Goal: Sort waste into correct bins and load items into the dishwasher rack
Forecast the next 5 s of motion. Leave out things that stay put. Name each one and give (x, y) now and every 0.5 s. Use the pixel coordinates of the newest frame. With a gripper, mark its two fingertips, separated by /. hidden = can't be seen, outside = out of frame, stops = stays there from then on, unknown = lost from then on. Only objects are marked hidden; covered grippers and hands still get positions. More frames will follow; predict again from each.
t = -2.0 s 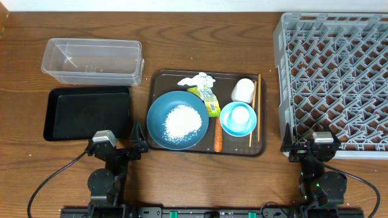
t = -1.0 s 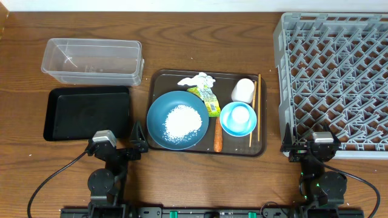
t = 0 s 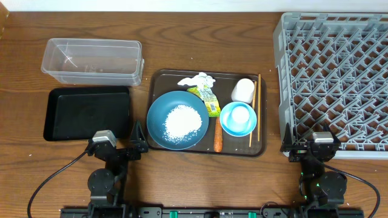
left gripper: (100, 123)/(138, 122) (100, 123)/(138, 122) (100, 123)/(138, 122) (100, 123)/(138, 122) (126, 120)/(150, 124) (165, 139)/(172, 142) (158, 145)/(164, 147) (151, 147)/(157, 149) (148, 137)/(153, 140) (159, 130)/(166, 134) (186, 126)/(196, 131)

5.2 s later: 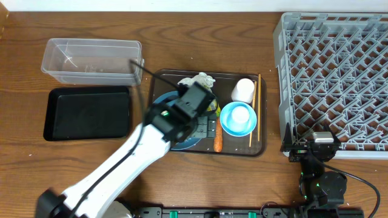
dark blue plate: (178, 120) (178, 120) (178, 120) (178, 120) (178, 120) (178, 120) (178, 120) (177, 120) (176, 121) (175, 122) (170, 119)
white rice: hidden hidden (182, 122) (182, 122) (182, 122) (182, 122) (182, 122) (182, 123) (180, 123) (179, 124) (175, 120)
left gripper: (198, 125)/(210, 130) (206, 126)/(219, 133) (206, 127)/(219, 135) (204, 126)/(216, 134) (203, 126)/(215, 135) (202, 127)/(213, 135) (202, 128)/(213, 136) (201, 130)/(211, 137) (201, 130)/(208, 135) (201, 130)/(205, 133) (197, 128)/(201, 131)

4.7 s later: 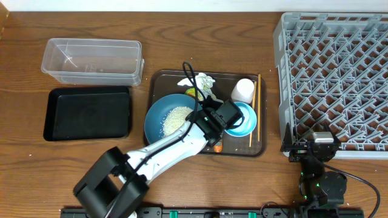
dark blue plate: (175, 123) (166, 116) (148, 106) (120, 96) (101, 92) (93, 89) (87, 92) (80, 96) stops
white rice: (180, 124) (171, 118) (152, 107) (123, 101) (102, 106) (94, 106) (90, 111) (86, 117) (82, 120) stops
left gripper: (202, 131)/(206, 134) (194, 126)/(198, 129) (175, 114)/(180, 117) (144, 94)/(149, 95) (113, 75)/(117, 74) (95, 72)/(99, 70) (83, 75)/(88, 73) (71, 79)/(76, 76) (66, 78)/(70, 74) stops

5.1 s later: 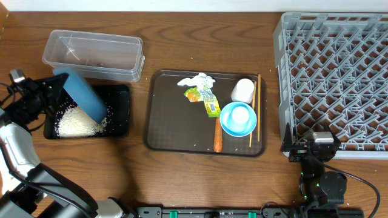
dark blue plate: (81, 95) (82, 89) (124, 96) (166, 104) (174, 109) (173, 112) (174, 113) stops
left gripper: (64, 78)/(69, 74) (64, 74)/(69, 70) (126, 91)/(130, 90) (187, 108)/(192, 110) (201, 116)/(205, 118) (199, 117)/(204, 120) (201, 122)/(210, 127) (202, 127)/(217, 135) (203, 131)/(219, 139) (183, 118)/(198, 124) (158, 119)/(175, 120)

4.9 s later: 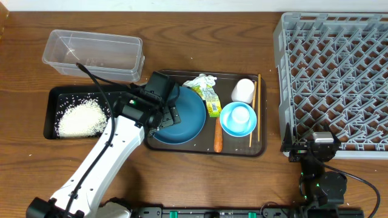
right gripper: (288, 124)/(326, 124) (288, 124)/(326, 124) (272, 136)/(306, 123) (256, 149)/(276, 132) (251, 142)/(264, 133) (250, 127)/(272, 127) (242, 121)/(269, 121) (232, 118)/(259, 117) (225, 117)/(254, 116) (224, 118)/(252, 117) (230, 119)/(251, 118)

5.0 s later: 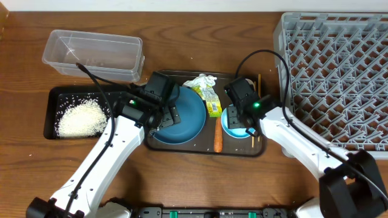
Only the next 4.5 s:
light blue cup: hidden (272, 85) (359, 73) (371, 88) (371, 101) (368, 106) stops
white cup: (243, 91) (243, 91) (243, 91) (243, 91) (243, 91) (243, 91) (243, 91) (243, 91) (244, 92) (259, 71)
right gripper: (230, 119)/(251, 118) (269, 87)/(286, 85) (360, 79)/(370, 65) (371, 93)/(378, 78) (371, 90)/(381, 76) (314, 67)/(334, 62) (250, 68)/(277, 68) (229, 82)/(259, 82) (233, 87)/(255, 87) (250, 66)/(271, 67)

